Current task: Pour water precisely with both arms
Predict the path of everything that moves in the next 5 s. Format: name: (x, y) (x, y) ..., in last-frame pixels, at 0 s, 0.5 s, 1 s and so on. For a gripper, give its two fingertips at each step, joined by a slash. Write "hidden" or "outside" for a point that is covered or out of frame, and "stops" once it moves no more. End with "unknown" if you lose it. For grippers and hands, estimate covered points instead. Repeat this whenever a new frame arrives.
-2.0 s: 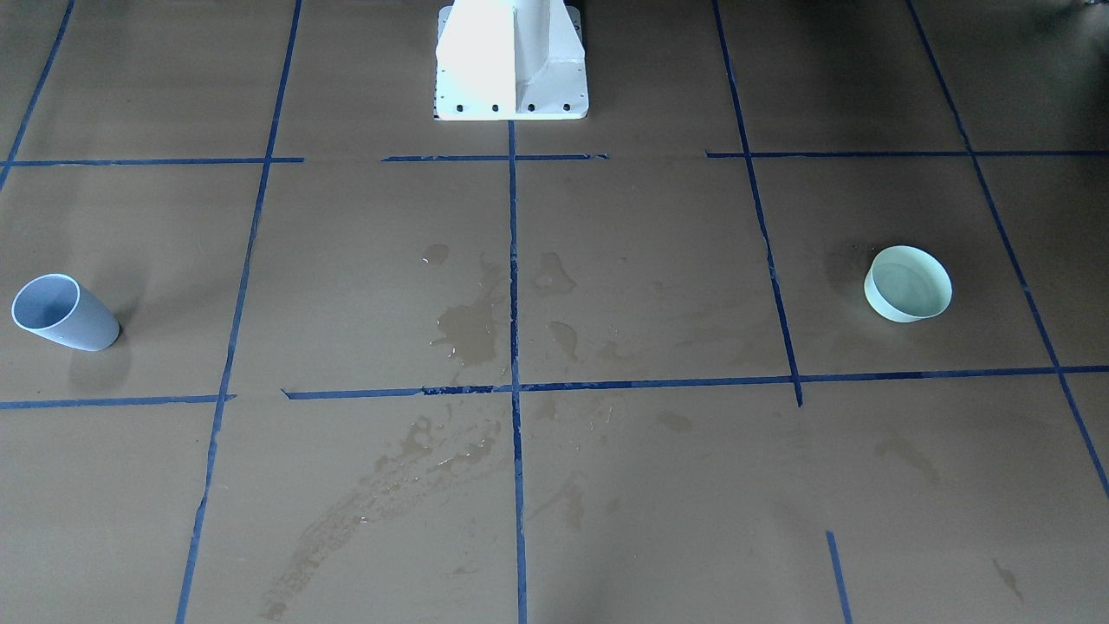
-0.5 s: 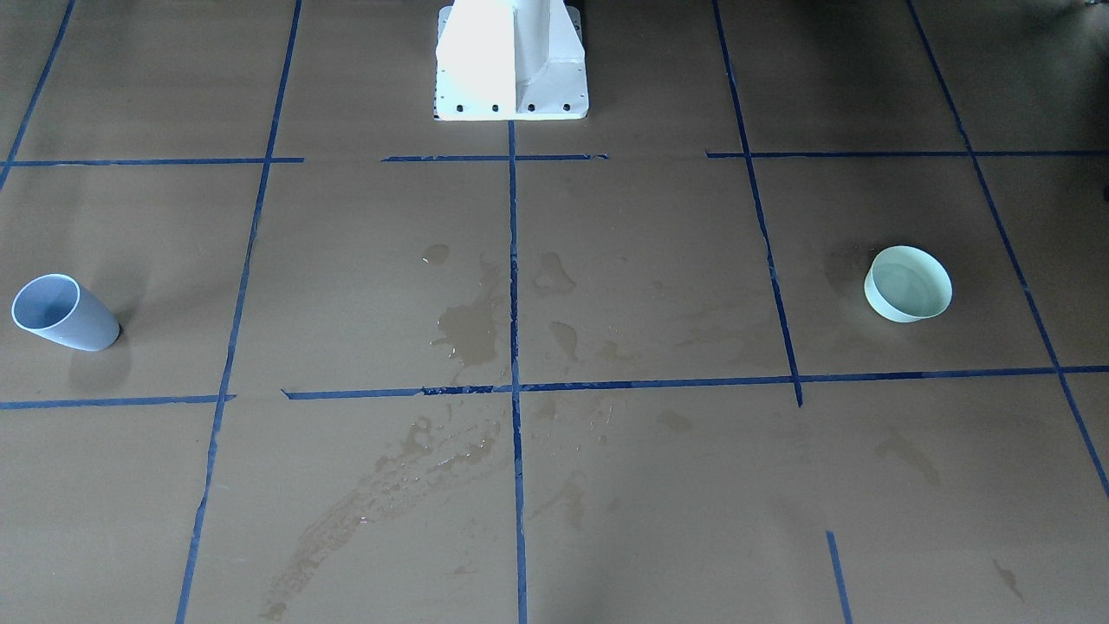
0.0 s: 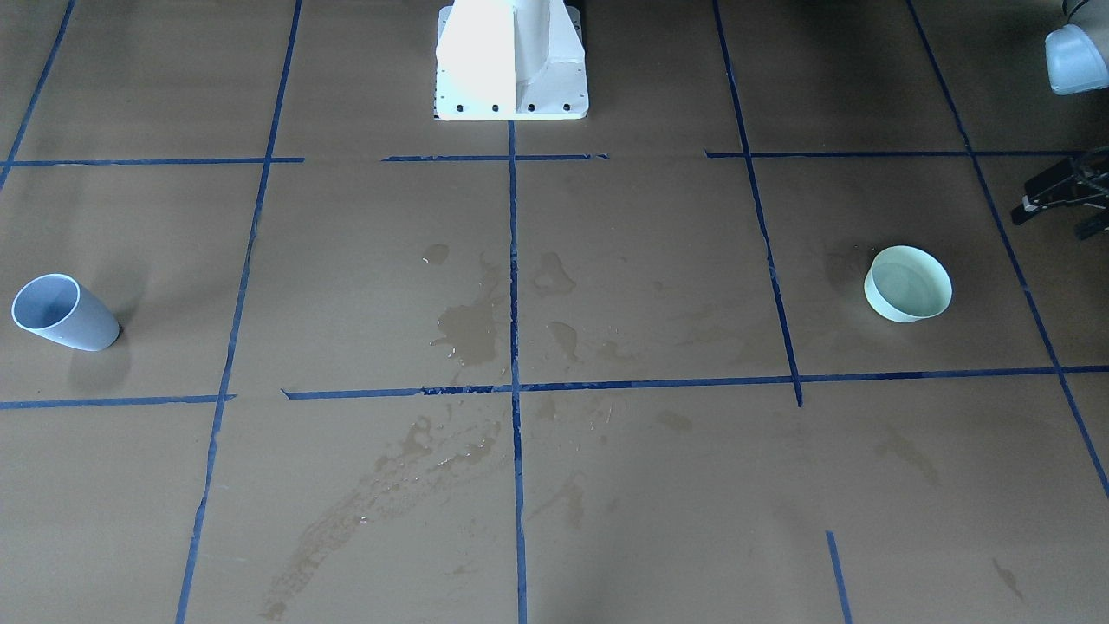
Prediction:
pale green bowl: (908, 284) (908, 284) (908, 284) (885, 283) (850, 281) (814, 279) (716, 282) (618, 285) (520, 288) stops
robot's left gripper: (1076, 235)/(1017, 220) (1015, 273)/(963, 272) (968, 280)/(921, 281) (941, 282)/(918, 283) (906, 275)/(905, 275) (844, 285)/(842, 285) (709, 290)/(708, 290) (596, 281)/(594, 281) (555, 290)/(553, 290) (561, 290)/(545, 290) (592, 283)/(533, 280)

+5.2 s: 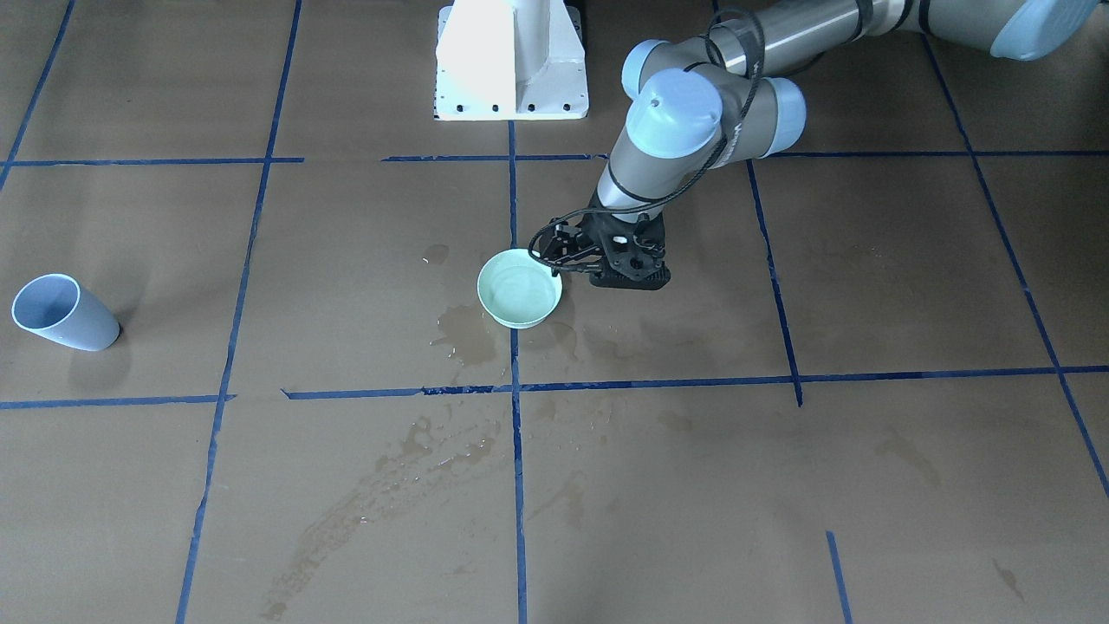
robot's left gripper: (611, 279)/(551, 275) (710, 276)/(646, 268) (733, 279)/(668, 270) stops
robot's right gripper: outside outside outside outside (32, 214)/outside (72, 242)/(3, 254) (99, 261)/(29, 270) (102, 277)/(31, 286) (109, 292)/(39, 300) (117, 305)/(47, 313) (121, 315)/(51, 322)

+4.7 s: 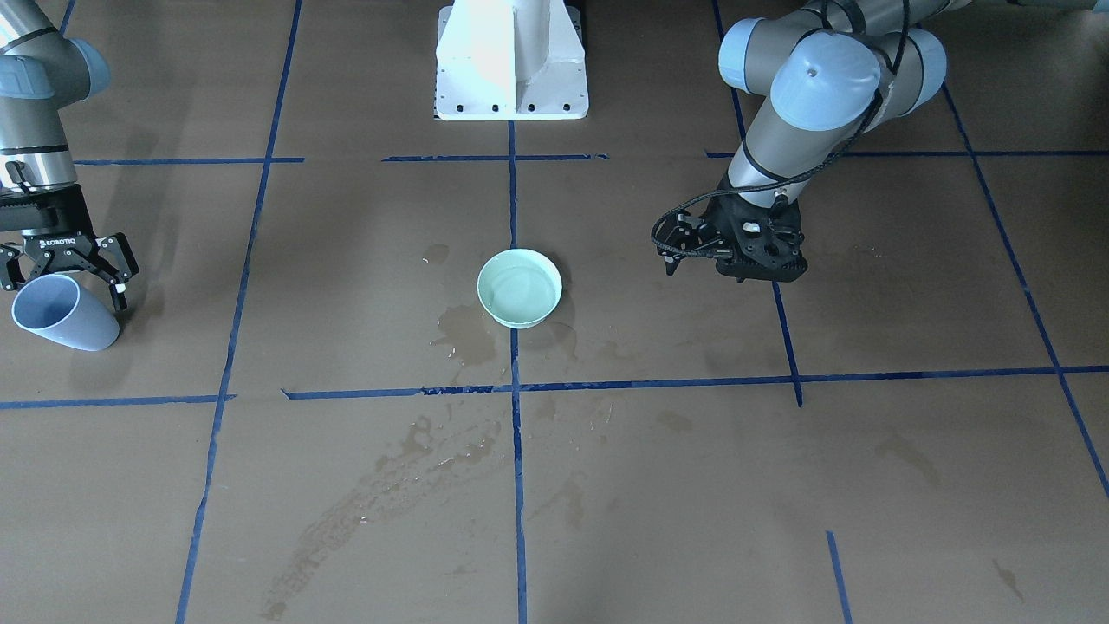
light blue cup: (66, 312) (66, 312) (66, 312) (67, 312) (70, 313) (87, 318) (137, 331) (223, 335) (306, 318) (388, 290) (422, 282)
robot's right gripper: (119, 310)/(49, 318) (122, 316)/(52, 324) (120, 318)/(49, 326) (119, 324)/(63, 331) (115, 327)/(58, 335) (135, 322)/(74, 334) (188, 339)/(123, 352) (265, 349)/(201, 362) (367, 324)/(310, 333) (421, 299)/(372, 300) (426, 289)/(384, 286)

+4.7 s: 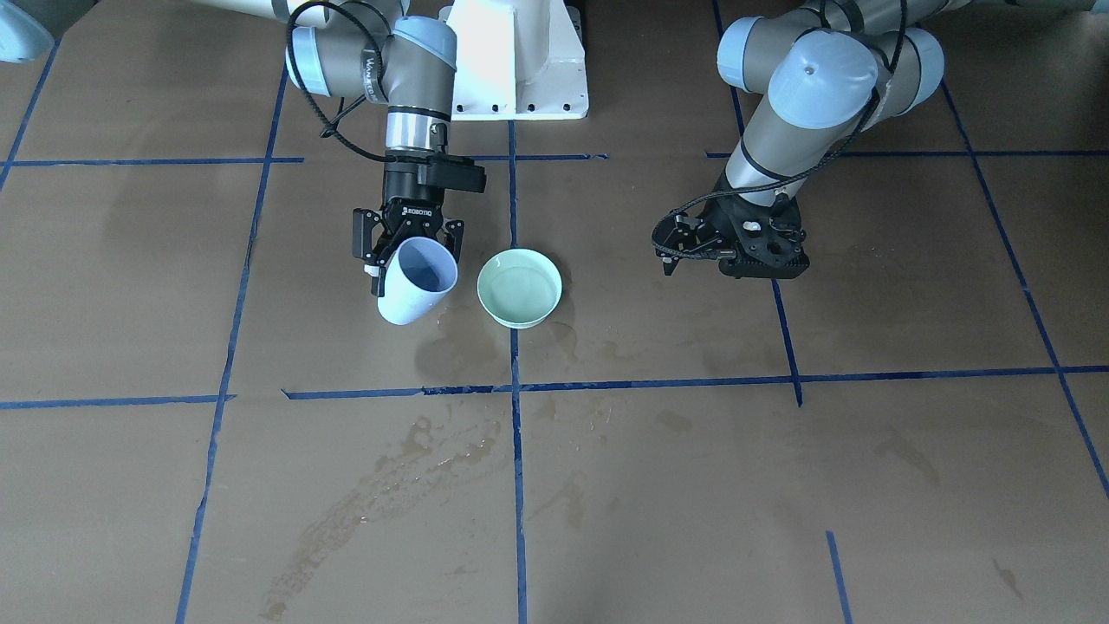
light blue cup: (416, 281) (426, 283) (435, 285) (441, 285) (440, 284) (441, 281) (443, 281) (444, 281) (444, 281) (450, 276) (456, 272)
robot's right gripper: (427, 293)/(380, 293) (425, 288)/(388, 285) (433, 292)/(408, 288) (432, 295)/(414, 291) (426, 292)/(416, 287) (426, 290)/(419, 285) (428, 288)/(422, 284) stops

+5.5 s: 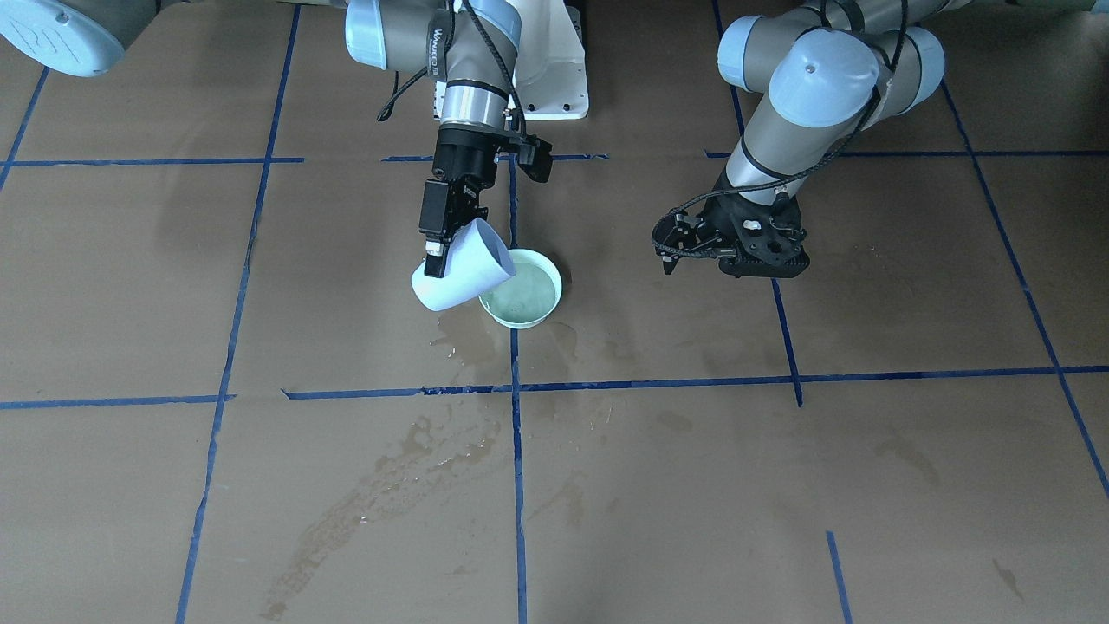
light blue cup: (463, 267) (437, 272) (411, 277) (358, 283) (250, 288) (143, 293) (94, 303) (73, 316) (59, 324) stops
robot's right gripper: (454, 278)/(434, 272) (469, 279)/(429, 275) (459, 283)/(406, 285) (387, 297)/(324, 299) (294, 307)/(228, 307) (188, 310)/(122, 310) (136, 312)/(74, 311) (114, 333)/(57, 332) (106, 337)/(48, 335) stops

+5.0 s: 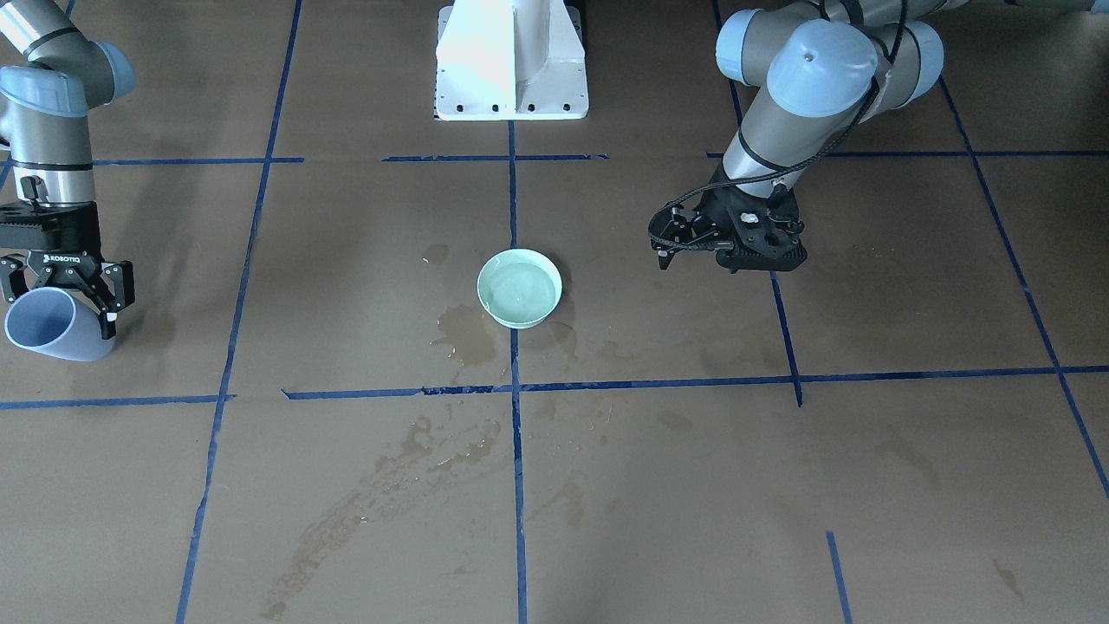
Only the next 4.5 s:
robot's left gripper: (725, 270)/(661, 267) (725, 270)/(661, 267) (725, 270)/(661, 267) (724, 270)/(661, 266) (723, 268)/(660, 266) (723, 268)/(659, 265) (721, 266)/(657, 264) (717, 265)/(654, 263) (695, 261)/(632, 260) (636, 257)/(576, 260)
robot's right gripper: (106, 337)/(46, 335) (113, 334)/(41, 331) (117, 325)/(47, 324) (119, 295)/(52, 299) (104, 257)/(40, 267) (39, 229)/outside outside outside outside outside

